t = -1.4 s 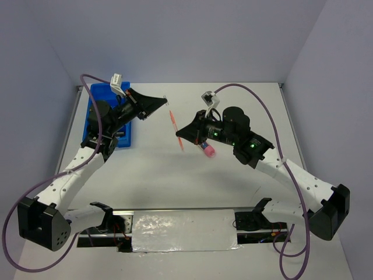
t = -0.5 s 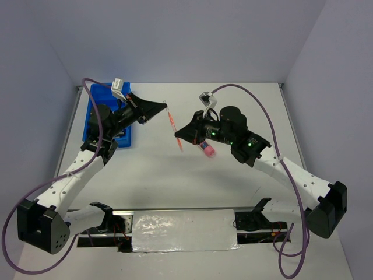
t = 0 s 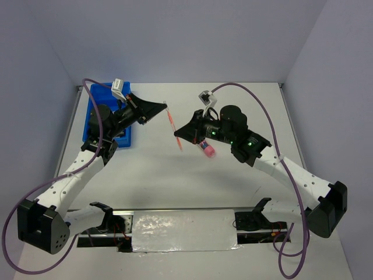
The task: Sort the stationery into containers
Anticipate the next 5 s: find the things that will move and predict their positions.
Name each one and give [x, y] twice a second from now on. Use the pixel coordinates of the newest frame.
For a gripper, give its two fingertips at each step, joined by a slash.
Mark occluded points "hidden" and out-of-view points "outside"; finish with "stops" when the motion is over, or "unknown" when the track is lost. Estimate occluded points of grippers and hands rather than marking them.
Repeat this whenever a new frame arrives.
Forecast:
orange pen: [175, 130] [174, 128] [173, 125] [171, 120] [171, 111] [174, 113] [174, 112] [174, 113] [174, 114] [173, 113] [171, 111]
clear pen cap: [166, 106] [166, 106] [167, 105] [165, 101] [164, 92] [169, 92] [170, 92] [170, 93] [170, 94] [167, 92] [165, 91]
robot's left gripper: [166, 105]/[166, 105] [165, 104]/[165, 104] [165, 105]/[165, 105] [166, 101]/[166, 101] [170, 101]/[171, 101] [175, 103]/[175, 103] [176, 102]/[178, 107] [168, 88]/[171, 93] [171, 88]/[172, 89] [171, 88]/[171, 88] [167, 88]/[168, 88]
robot's right gripper: [176, 132]/[176, 132] [174, 130]/[174, 130] [174, 126]/[174, 126] [172, 120]/[172, 120] [172, 112]/[172, 112] [168, 116]/[171, 113] [164, 119]/[165, 118] [164, 120]/[165, 119] [165, 123]/[166, 122] [164, 123]/[165, 121] [163, 119]/[164, 118]

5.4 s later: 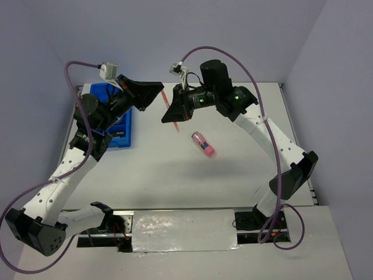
orange pen: [170, 109] [175, 108] [176, 107] [176, 107] [134, 97] [111, 101] [109, 102] [111, 105] [112, 109] hidden hidden
clear pen cap: [162, 90] [169, 88] [172, 87] [172, 87] [123, 84] hidden hidden hidden [101, 109] hidden hidden
robot's left gripper: [164, 85]/[165, 86] [163, 74]/[170, 78] [173, 95]/[177, 98] [178, 98]/[179, 99] [139, 85]/[140, 84] [99, 103]/[100, 101] [99, 98]/[100, 96] [101, 106]/[102, 90] [104, 64]/[117, 51] [127, 109]/[144, 105] [129, 111]/[145, 109]
robot's right gripper: [162, 119]/[163, 118] [166, 118]/[167, 116] [167, 114]/[168, 113] [166, 115]/[166, 114] [181, 117]/[193, 110] [196, 129]/[210, 126] [198, 135]/[212, 131] [198, 136]/[212, 131] [201, 138]/[218, 135] [203, 151]/[218, 145] [201, 150]/[208, 146]

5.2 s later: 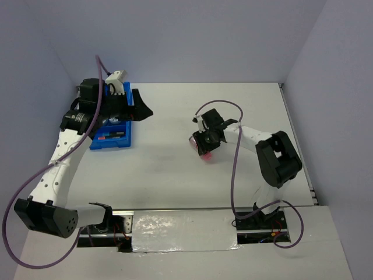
clear tube with pink cap: [200, 148] [190, 132] [180, 115] [155, 98] [129, 83] [107, 82] [107, 82] [110, 92] stops
robot's left gripper: [136, 111]/[152, 112] [158, 109]/[171, 109] [176, 110]/[181, 107] [178, 109]/[181, 108] [113, 83]/[117, 74] [104, 85]/[104, 75] [105, 86]/[105, 76] [106, 94]/[105, 78] [97, 88]/[99, 70] [86, 92]/[95, 74] [91, 107]/[101, 90]
robot's right gripper: [200, 154]/[207, 150] [185, 140]/[191, 137] [178, 123]/[183, 122] [173, 120]/[177, 119] [193, 123]/[206, 124] [202, 136]/[216, 136] [201, 141]/[215, 141] [200, 141]/[214, 140] [205, 141]/[220, 139] [221, 141]/[239, 138] [222, 144]/[240, 140]

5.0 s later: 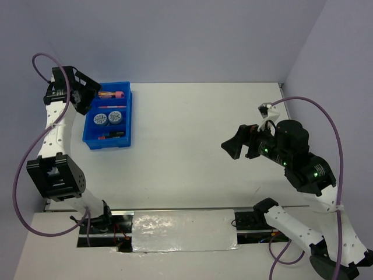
robot's left gripper: [91, 106]/[101, 89] [90, 126]/[101, 109] [84, 140]/[98, 123] [88, 159]/[108, 149] [84, 151]/[107, 143] [105, 112]/[114, 94] [103, 100]/[108, 81] [101, 104]/[105, 85] [101, 105]/[105, 86] [97, 103]/[104, 85] [78, 107]/[100, 97]
robot's right gripper: [222, 143]/[240, 140] [219, 146]/[237, 142] [225, 149]/[244, 145] [251, 142]/[275, 141] [260, 141]/[283, 142] [236, 143]/[257, 142] [238, 147]/[258, 145] [236, 144]/[257, 142] [235, 144]/[256, 142] [235, 141]/[256, 138] [252, 124]/[277, 123]

